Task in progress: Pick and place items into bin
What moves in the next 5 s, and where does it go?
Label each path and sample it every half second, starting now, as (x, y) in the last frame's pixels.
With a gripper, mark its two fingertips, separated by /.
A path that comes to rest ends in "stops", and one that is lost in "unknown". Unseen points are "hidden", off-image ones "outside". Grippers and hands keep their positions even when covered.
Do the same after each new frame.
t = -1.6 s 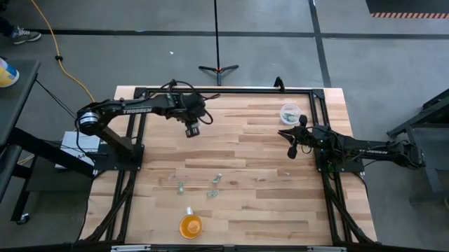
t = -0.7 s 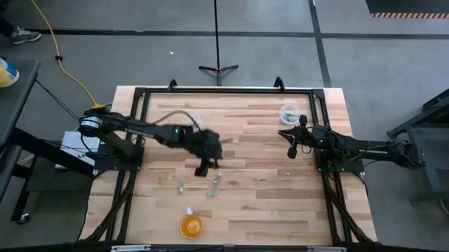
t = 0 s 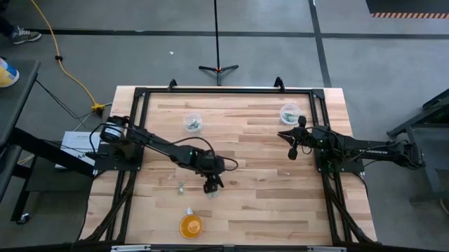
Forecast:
robot's left gripper: (218, 169)/(219, 183) (217, 171)/(218, 181) (226, 155)/(226, 158) (211, 126)/(211, 128) (194, 121)/(194, 122) (195, 116)/(198, 124) (220, 150)/(218, 160) (220, 181)/(219, 194) (214, 185)/(215, 200) (213, 188)/(213, 195) (211, 178)/(211, 180)

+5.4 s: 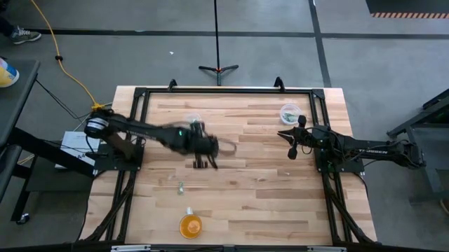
robot's left gripper: (208, 143)/(208, 145) (197, 122)/(198, 123) (197, 120)/(199, 127) (186, 157)/(187, 165) (186, 179)/(186, 188) (181, 180)/(182, 189) (182, 183)/(183, 191) (184, 178)/(184, 180) (194, 148)/(194, 149) (194, 121)/(194, 122) (203, 114)/(204, 122)

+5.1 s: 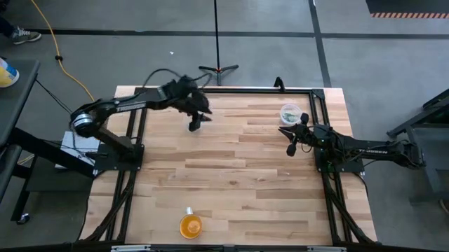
robot's left gripper: (212, 113)/(211, 121) (199, 136)/(199, 137) (182, 141)/(183, 142) (179, 141)/(180, 143) (178, 146)/(178, 148) (174, 146)/(174, 148) (173, 155)/(172, 156) (174, 160)/(174, 161) stops
robot's right gripper: (278, 129)/(279, 128) (278, 129)/(279, 128) (277, 131)/(277, 129) (278, 137)/(278, 137) (282, 139)/(282, 139) stops

